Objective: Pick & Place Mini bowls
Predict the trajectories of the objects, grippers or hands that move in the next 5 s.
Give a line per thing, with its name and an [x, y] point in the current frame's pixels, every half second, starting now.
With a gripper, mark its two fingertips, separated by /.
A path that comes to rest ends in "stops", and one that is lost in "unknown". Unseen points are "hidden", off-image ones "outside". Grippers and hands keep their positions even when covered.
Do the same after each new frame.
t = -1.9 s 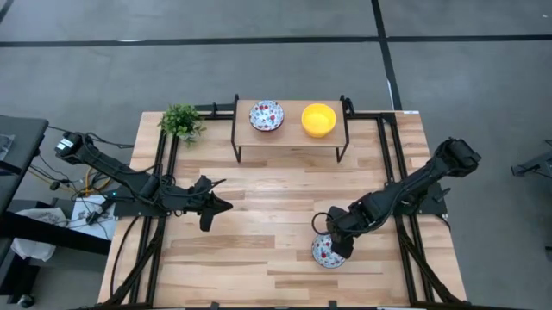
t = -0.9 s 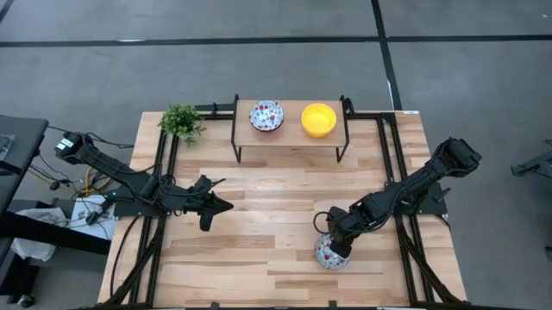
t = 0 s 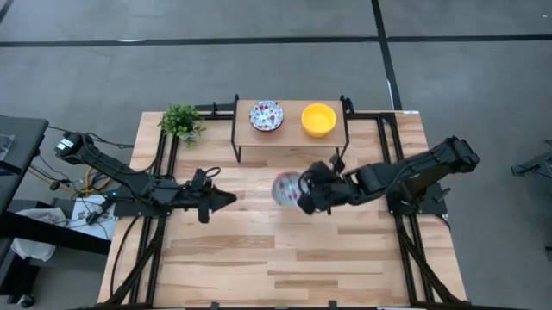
red mini bowl with floral interior: [288, 189] [279, 151] [278, 141] [277, 137] [278, 134] [278, 132] [277, 136] [275, 137] [272, 136] [263, 121] [262, 105]
robot's left gripper: [237, 198]/[237, 200] [242, 174]/[243, 181] [257, 154]/[261, 161] [260, 142]/[265, 149] [263, 141]/[263, 142] [264, 140]/[264, 141] [262, 136]/[264, 139] [263, 138]/[264, 138] [261, 135]/[261, 135] [247, 118]/[247, 118] [247, 100]/[247, 100]
robot's right gripper: [303, 179]/[303, 179] [297, 143]/[297, 143] [293, 137]/[293, 137] [295, 134]/[295, 134] [295, 133]/[295, 133] [294, 134]/[294, 134] [292, 138]/[292, 138] [288, 143]/[288, 143] [288, 152]/[292, 147] [308, 146]/[317, 136] [343, 139]/[351, 131]

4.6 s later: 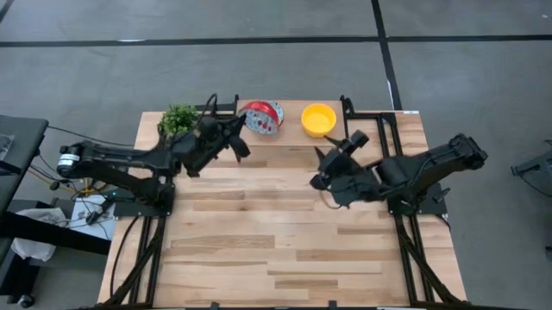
red mini bowl with floral interior: [260, 118] [262, 102] [268, 95] [266, 103] [265, 106] [268, 110] [267, 110] [266, 110] [266, 112] stops
robot's left gripper: [246, 115]/[246, 115] [249, 98]/[249, 98] [256, 95]/[256, 95] [252, 105]/[252, 105] [249, 109]/[250, 109] [253, 112]/[253, 112] [254, 113]/[254, 113] [252, 113]/[252, 113] stops
robot's right gripper: [315, 146]/[323, 136] [348, 139]/[355, 131] [357, 152]/[362, 145] [368, 163]/[371, 155] [375, 164]/[376, 156] stops

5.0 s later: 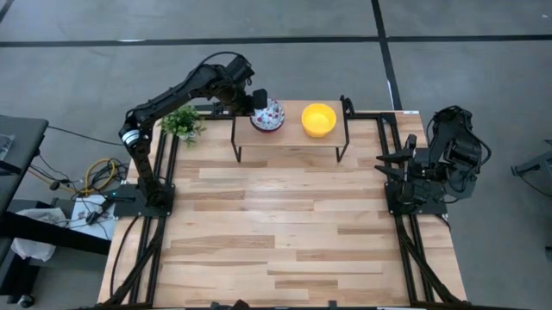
robot's left gripper: [251, 116]/[254, 116] [247, 109]/[251, 108] [258, 106]/[261, 106] [256, 111]/[259, 110] [255, 109]/[258, 109] [253, 110]/[256, 110] [279, 105]/[282, 106] [286, 118]/[288, 119] [282, 122]/[284, 123] [280, 121]/[282, 122] [250, 112]/[252, 114]

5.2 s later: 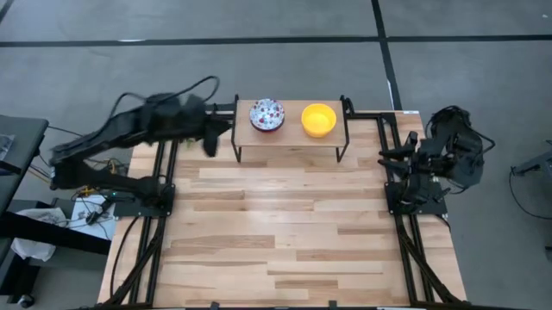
robot's left gripper: [234, 122]/[235, 124] [202, 145]/[202, 147] [209, 167]/[209, 169] [201, 177]/[200, 180] [209, 180]/[208, 183] [210, 185]/[209, 188] stops
robot's right gripper: [378, 162]/[378, 155] [384, 155]/[383, 149] [372, 174]/[372, 167] [371, 175]/[370, 168] [367, 180]/[367, 174] [363, 187]/[362, 181] [354, 174]/[354, 168] [349, 175]/[349, 169] stops

